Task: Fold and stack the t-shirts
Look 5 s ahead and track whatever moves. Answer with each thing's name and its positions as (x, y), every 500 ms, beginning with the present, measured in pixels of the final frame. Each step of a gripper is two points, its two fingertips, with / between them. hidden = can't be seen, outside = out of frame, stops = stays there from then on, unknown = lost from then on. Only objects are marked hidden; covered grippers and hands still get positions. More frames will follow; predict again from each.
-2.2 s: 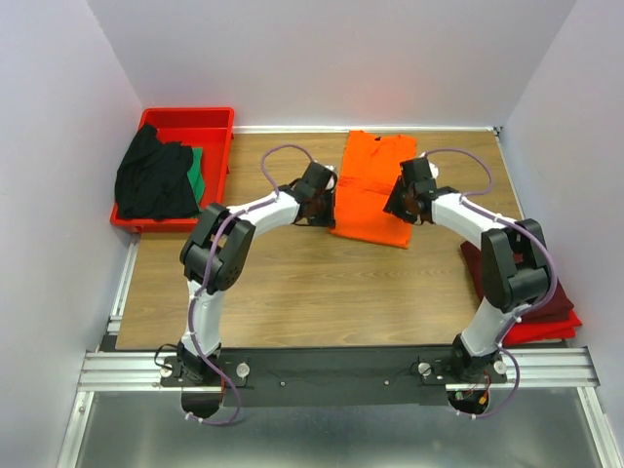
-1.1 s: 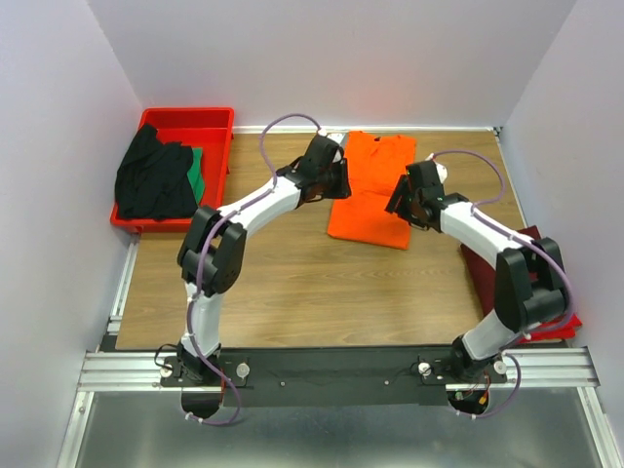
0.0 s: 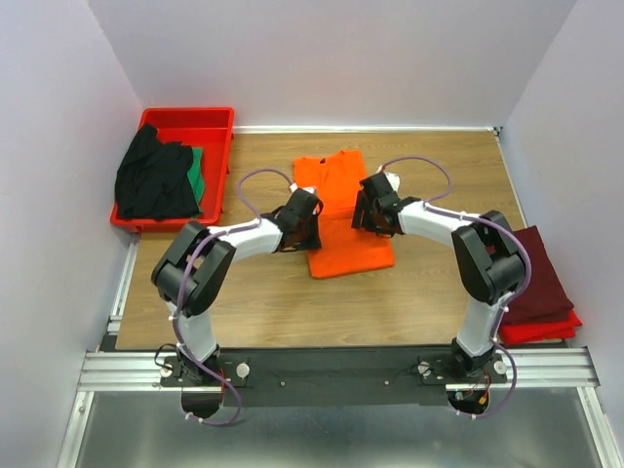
orange t-shirt: (341, 214) (337, 223) (337, 223) (337, 223) (337, 223) (337, 223) (337, 223) (338, 226) (339, 238) (339, 235) (338, 221)
robot's left gripper: (316, 247)/(321, 246) (309, 253)/(315, 252) (297, 258)/(307, 257) (293, 286)/(304, 284) (298, 288)/(308, 286) (301, 286)/(310, 284) (306, 285)/(311, 283) (307, 286)/(307, 286) (305, 295)/(305, 295) (309, 273)/(309, 273) (310, 235)/(310, 235)
robot's right gripper: (356, 225)/(379, 229) (354, 233)/(378, 238) (374, 252)/(395, 258) (375, 271)/(393, 276) (376, 272)/(393, 277) (376, 273)/(390, 278) (376, 274)/(386, 277) (380, 277)/(380, 277) (385, 283)/(385, 283) (387, 268)/(387, 268) (379, 227)/(379, 227)

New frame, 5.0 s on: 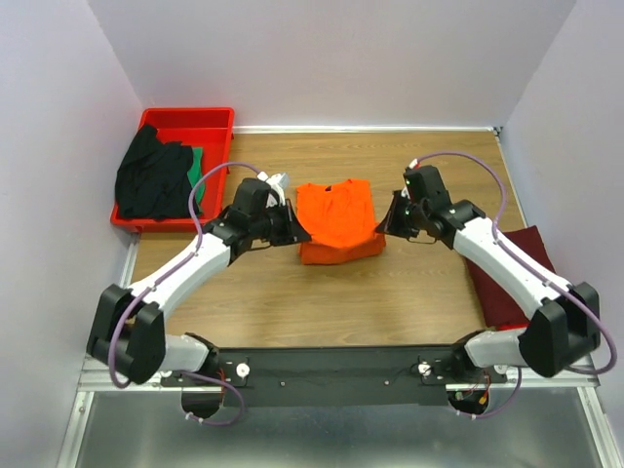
orange t-shirt: (338, 222) (340, 207) (323, 192) (317, 190) (311, 187) (320, 195) (341, 218) (346, 234) (348, 238) (351, 235) (356, 232)
robot's left gripper: (310, 237)/(310, 237) (307, 184)/(307, 184) (288, 173)/(288, 173) (280, 164)/(280, 164) (269, 166)/(278, 158) (281, 167)/(289, 162) (312, 233)/(316, 232) (313, 216)/(317, 216) (325, 205)/(328, 205) (309, 203)/(311, 203) (309, 190)/(313, 189)
robot's right gripper: (380, 229)/(380, 229) (369, 175)/(369, 175) (355, 150)/(376, 158) (329, 184)/(352, 186) (332, 193)/(355, 194) (342, 206)/(363, 205) (368, 249)/(388, 250) (364, 215)/(378, 217) (367, 209)/(372, 210) (374, 205)/(381, 207) (382, 192)/(404, 202)

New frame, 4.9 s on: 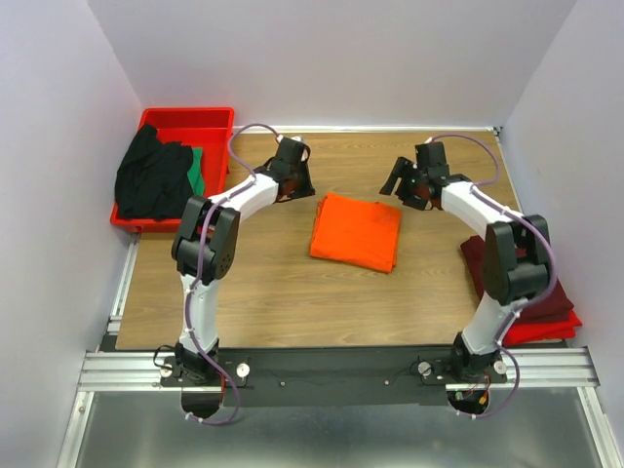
orange t-shirt: (356, 232) (356, 232) (356, 233) (355, 231) (360, 228) (384, 221) (426, 209) (462, 211) (482, 216) (504, 217) (519, 224)
robot's left gripper: (309, 193)/(313, 192) (322, 220)/(327, 219) (326, 248)/(330, 248) (326, 247)/(330, 247) (322, 227)/(327, 227) (314, 212)/(318, 212) (314, 213)/(319, 213) (318, 215)/(322, 215) (321, 219)/(325, 219) stops
robot's right gripper: (381, 192)/(403, 202) (388, 230)/(410, 241) (373, 233)/(393, 243) (372, 235)/(375, 237) (380, 236)/(380, 236) (414, 231)/(414, 231) (455, 211)/(455, 211) (495, 208)/(495, 208) (506, 208)/(506, 208) (520, 203)/(520, 203) (534, 209)/(534, 209)

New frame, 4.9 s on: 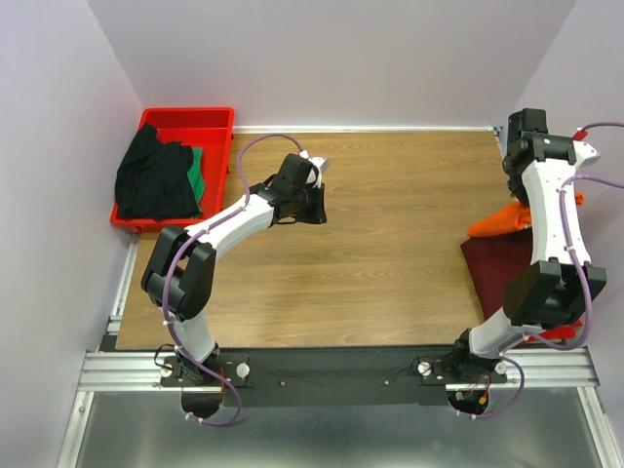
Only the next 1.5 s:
orange t-shirt: (522, 216) (509, 253) (510, 266) (510, 267)
robot's left gripper: (323, 220)/(327, 220) (326, 226)/(330, 227) (331, 227)/(334, 228) (309, 197)/(315, 198)
robot's right gripper: (533, 205)/(533, 205) (521, 226)/(546, 254) (499, 219)/(526, 249) (390, 188)/(420, 203)

